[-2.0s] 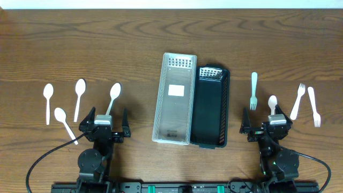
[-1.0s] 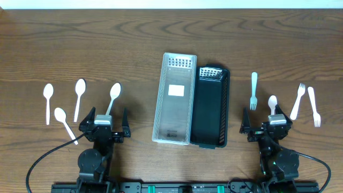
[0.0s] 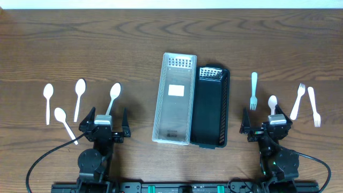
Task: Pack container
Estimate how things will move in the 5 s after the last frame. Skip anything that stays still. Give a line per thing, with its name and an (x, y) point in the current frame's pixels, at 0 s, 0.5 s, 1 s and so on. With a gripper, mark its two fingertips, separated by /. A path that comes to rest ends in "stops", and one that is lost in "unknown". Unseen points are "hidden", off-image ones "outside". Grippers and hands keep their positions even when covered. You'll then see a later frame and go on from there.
robot's left gripper: (95, 108)/(124, 109) (95, 108)/(124, 109) (95, 108)/(124, 109) (92, 101)/(121, 100) (99, 103)/(127, 101) (102, 108)/(129, 105) stops
robot's right gripper: (245, 108)/(275, 106) (245, 108)/(275, 106) (245, 107)/(272, 107) (257, 87)/(288, 90) (248, 77)/(259, 78) (231, 82)/(238, 82) (226, 81)/(239, 81) (252, 72)/(279, 75) (245, 86)/(268, 90) (244, 100)/(264, 103) (248, 100)/(259, 102)

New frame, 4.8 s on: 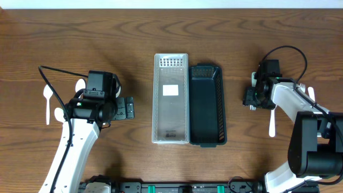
mint green plastic fork: (254, 91) (254, 91) (254, 91) (229, 62) (209, 81) (199, 102) stops
robot's right gripper: (247, 100)/(260, 103) (250, 100)/(257, 101) (251, 99)/(256, 100) (238, 72)/(244, 72) (197, 94)/(203, 94) (193, 106)/(206, 106) (249, 59)/(271, 64) (267, 102)/(290, 110) (258, 111)/(279, 117) (262, 109)/(274, 113) (268, 111)/(269, 111)

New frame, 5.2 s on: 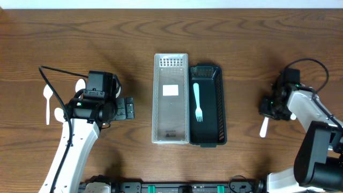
white wide-handled spoon: (267, 117) (234, 75) (207, 103) (205, 106) stops
robot's right gripper: (266, 113)/(267, 113) (228, 66)/(229, 66) (201, 100)/(206, 99) (218, 69)/(234, 69) (299, 76)/(319, 86) (289, 87)/(307, 95) (293, 85)/(312, 94) (289, 88)/(307, 96) (292, 88)/(305, 94) (295, 85)/(304, 90) (297, 88)/(301, 90)

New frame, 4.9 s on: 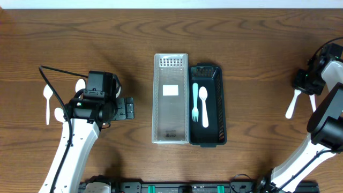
white plastic fork: (295, 100) (283, 87) (264, 83) (232, 95) (200, 108) stops
robot's right gripper: (297, 88)/(301, 90) (290, 89)/(295, 91) (247, 55)/(252, 56) (202, 82)/(207, 82) (196, 87)/(209, 86) (296, 52)/(330, 60) (328, 96)/outside (317, 109)/outside (309, 115)/(332, 121) (308, 118)/(330, 123) (311, 116)/(324, 119)

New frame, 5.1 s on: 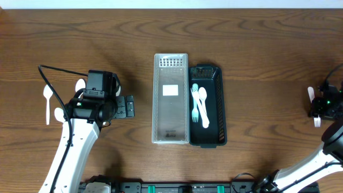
white plastic fork: (314, 107) (313, 107) (312, 107) (315, 107) (314, 104) (294, 86) (237, 68) (206, 90) (195, 107) stops
robot's left gripper: (103, 108)/(130, 105) (103, 108)/(130, 105) (103, 108)/(130, 105) (103, 108)/(130, 105) (103, 107)/(130, 105) (103, 107)/(130, 105) (103, 107)/(130, 105) (103, 107)/(130, 105) (103, 108)/(130, 105) (90, 80)/(120, 79) (94, 87)/(119, 90)
robot's right gripper: (311, 115)/(322, 117) (307, 111)/(317, 112) (307, 114)/(318, 116) (313, 118)/(320, 119) (314, 117)/(320, 118) (296, 80)/(302, 81) (225, 67)/(230, 67) (203, 103)/(209, 103) (195, 109)/(206, 108) (215, 75)/(231, 76) (240, 73)/(256, 76)

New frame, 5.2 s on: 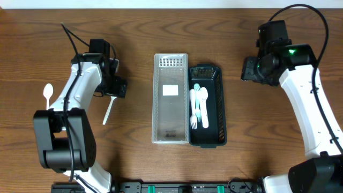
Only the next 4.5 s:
white thin-handled spoon: (111, 103) (111, 103) (112, 103) (114, 103) (118, 100) (139, 90) (172, 102) (172, 109) stops
robot's left gripper: (97, 90)/(121, 94) (102, 96)/(124, 100) (104, 100)/(126, 104) (113, 101)/(118, 101) (115, 103)/(115, 103) (146, 86)/(147, 87) (173, 98)/(174, 98) (159, 87)/(180, 96) (50, 78)/(82, 70) (53, 96)/(79, 89)
robot's right gripper: (245, 73)/(262, 76) (252, 74)/(269, 77) (252, 74)/(269, 78) (253, 74)/(270, 78) (258, 74)/(275, 78) (273, 70)/(290, 75) stops

